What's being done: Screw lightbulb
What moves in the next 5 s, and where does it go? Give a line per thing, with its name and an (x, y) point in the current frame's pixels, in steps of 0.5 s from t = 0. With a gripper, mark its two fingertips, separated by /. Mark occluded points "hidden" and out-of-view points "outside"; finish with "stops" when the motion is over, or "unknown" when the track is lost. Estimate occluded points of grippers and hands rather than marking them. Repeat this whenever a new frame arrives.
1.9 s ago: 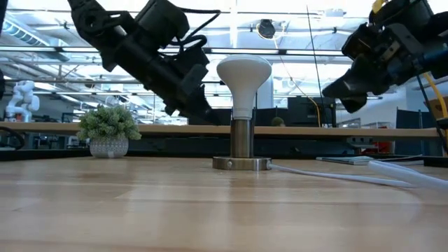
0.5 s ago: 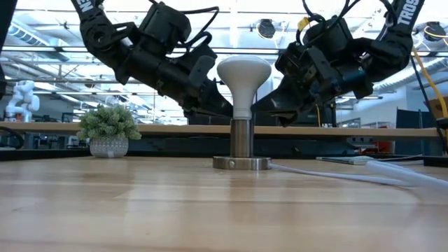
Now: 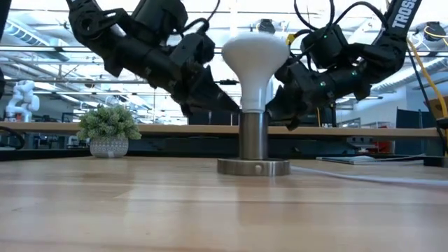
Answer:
white light bulb: (255, 71) (257, 69) (258, 68) (238, 83) (243, 90) (244, 91) (245, 91) (239, 106) (232, 125) (225, 139) (222, 143)
metal lamp base with white cord: (253, 148) (255, 148) (256, 148) (237, 148) (241, 148) (242, 148) stops
robot's left gripper: (237, 109)/(237, 109) (227, 119)/(227, 119) (224, 122)/(224, 122) (223, 123)/(223, 123) (217, 129)/(217, 129) (233, 109)/(233, 109) (235, 105)/(235, 105) (239, 99)/(239, 99) (238, 102)/(238, 102) (233, 93)/(233, 93) (168, 32)/(168, 32)
robot's right gripper: (253, 118)/(253, 118) (283, 128)/(283, 128) (285, 143)/(285, 143) (261, 158)/(261, 158) (267, 120)/(267, 120) (261, 105)/(261, 105) (255, 108)/(255, 108) (253, 109)/(253, 109) (256, 114)/(256, 114) (274, 105)/(274, 105) (322, 61)/(322, 61)

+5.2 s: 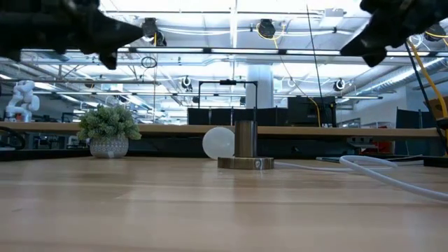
robot's left gripper: (145, 30)/(145, 30) (121, 63)/(121, 63) (116, 72)/(116, 72) (116, 76)/(116, 76) stops
robot's right gripper: (341, 53)/(341, 53) (346, 50)/(346, 50) (346, 50)/(346, 50) (346, 50)/(346, 50) (349, 62)/(349, 62) (340, 66)/(340, 66) (347, 71)/(347, 71) (358, 40)/(358, 40) stops

